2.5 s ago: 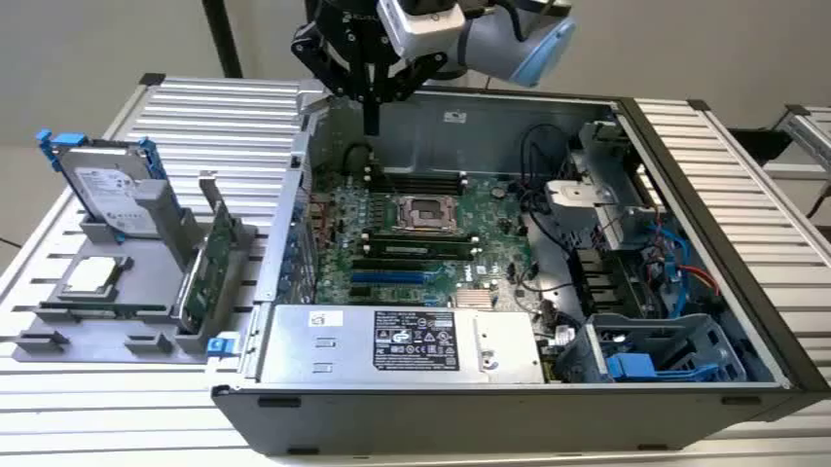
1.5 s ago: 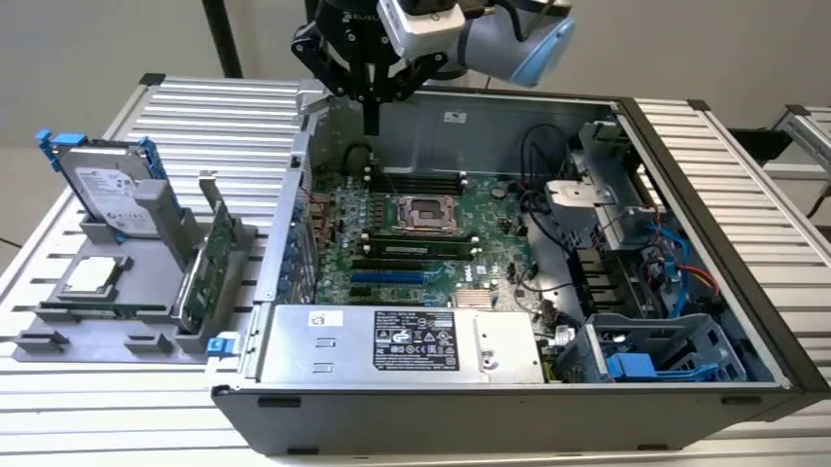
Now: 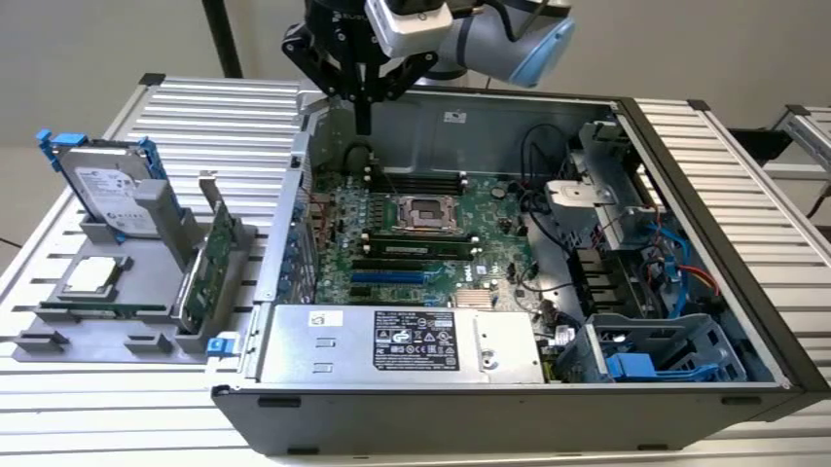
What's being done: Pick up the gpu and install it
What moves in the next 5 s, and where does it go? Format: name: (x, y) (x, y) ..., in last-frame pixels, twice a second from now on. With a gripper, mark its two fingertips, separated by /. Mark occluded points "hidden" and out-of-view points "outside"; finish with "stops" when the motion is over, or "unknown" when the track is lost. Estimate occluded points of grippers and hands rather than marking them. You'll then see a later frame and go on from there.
gripper: (368, 127)/(368, 127) (364, 127)/(364, 127) (360, 127)/(360, 127) (357, 127)/(357, 127) (353, 127)/(353, 127) (348, 127)/(348, 127) (343, 127)/(343, 127) (337, 126)/(337, 126) (331, 126)/(331, 126) (325, 126)/(325, 126) (319, 126)/(319, 126)

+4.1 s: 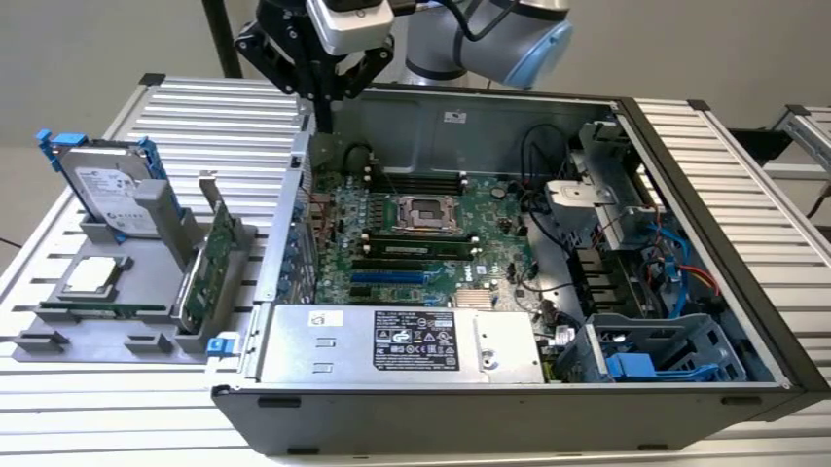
gripper: (330, 126)/(330, 126) (324, 126)/(324, 126) (317, 126)/(317, 126) (311, 126)/(311, 126) (304, 125)/(304, 125) (298, 125)/(298, 125) (292, 125)/(292, 125) (286, 125)/(286, 125) (281, 125)/(281, 125) (275, 124)/(275, 124) (269, 124)/(269, 124)

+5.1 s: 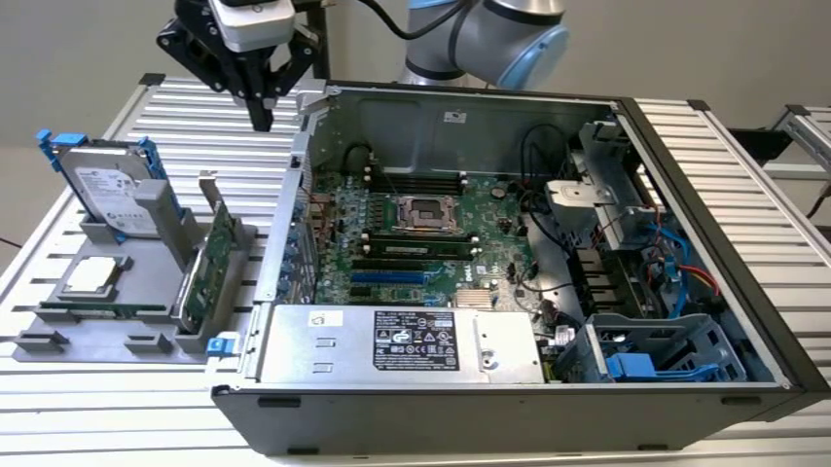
gripper: (268, 124)/(268, 124) (261, 124)/(261, 124) (254, 123)/(254, 123) (247, 123)/(247, 123) (239, 123)/(239, 123) (231, 123)/(231, 123) (224, 122)/(224, 122) (217, 122)/(217, 122) (210, 122)/(210, 122) (203, 122)/(203, 122) (195, 121)/(195, 121)

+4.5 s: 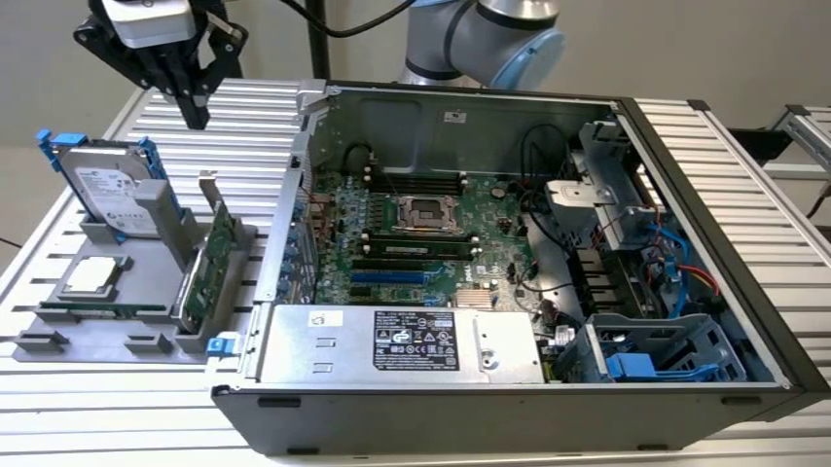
gripper: (203, 122)/(203, 122) (195, 121)/(195, 121) (186, 121)/(186, 121) (178, 121)/(178, 121) (176, 121)/(176, 121) (176, 121)/(176, 121) (175, 123)/(175, 123) (173, 126)/(173, 126) (171, 130)/(171, 130) (169, 133)/(169, 133) (167, 137)/(167, 137)

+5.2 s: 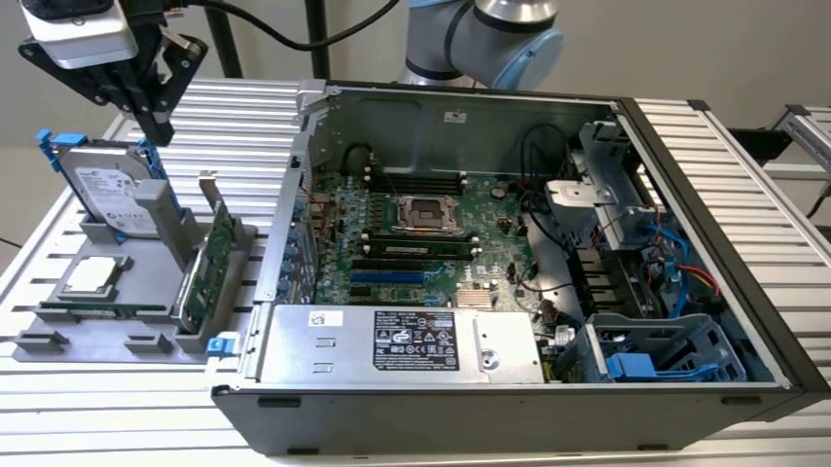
gripper: (167, 138)/(167, 138) (165, 142)/(165, 142) (163, 145)/(163, 145) (161, 148)/(161, 148) (160, 151)/(160, 151) (158, 154)/(158, 154) (156, 158)/(156, 158) (154, 162)/(154, 162) (151, 167)/(151, 167) (148, 172)/(148, 172) (146, 177)/(146, 177)

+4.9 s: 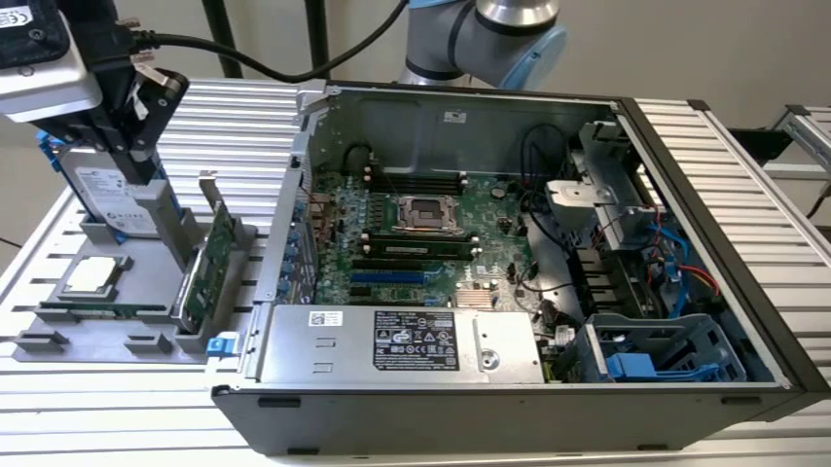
gripper: (146, 176)/(146, 176) (144, 180)/(144, 180) (142, 181)/(142, 181) (141, 181)/(141, 181) (141, 181)/(141, 181) (141, 181)/(141, 181) (188, 172)/(78, 167) stops

